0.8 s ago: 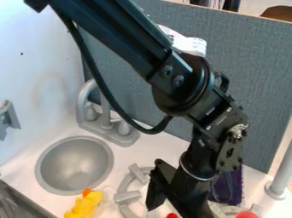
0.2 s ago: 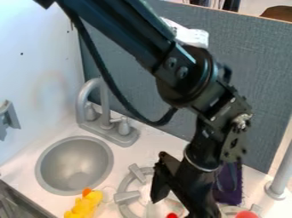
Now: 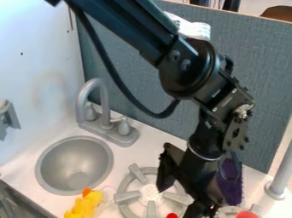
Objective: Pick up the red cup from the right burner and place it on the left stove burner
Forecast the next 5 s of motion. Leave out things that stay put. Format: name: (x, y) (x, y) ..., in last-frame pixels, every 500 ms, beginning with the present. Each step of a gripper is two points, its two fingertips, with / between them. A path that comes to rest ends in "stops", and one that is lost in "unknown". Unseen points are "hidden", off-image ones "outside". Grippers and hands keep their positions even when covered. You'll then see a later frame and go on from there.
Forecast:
red cup: (247, 216) (247, 216) (247, 216) hidden hidden hidden (215, 208) (191, 189) (155, 180) (136, 177) (143, 179)
black robot gripper: (160, 192)/(188, 216) (186, 193)/(219, 216) (207, 197)/(239, 216) outside outside outside (197, 199)/(205, 204) (173, 182)/(181, 186) (140, 175)/(148, 177) (122, 173)/(130, 174) (129, 176)/(137, 175)

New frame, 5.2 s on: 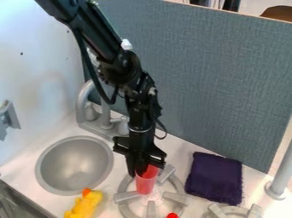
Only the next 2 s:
red cup: (146, 179) (151, 183) (156, 186) (152, 185) (152, 185)
black robot gripper: (132, 177)/(140, 176) (137, 181)/(145, 180) (141, 184)/(151, 184) (132, 180)/(157, 187) (114, 183)/(144, 193)

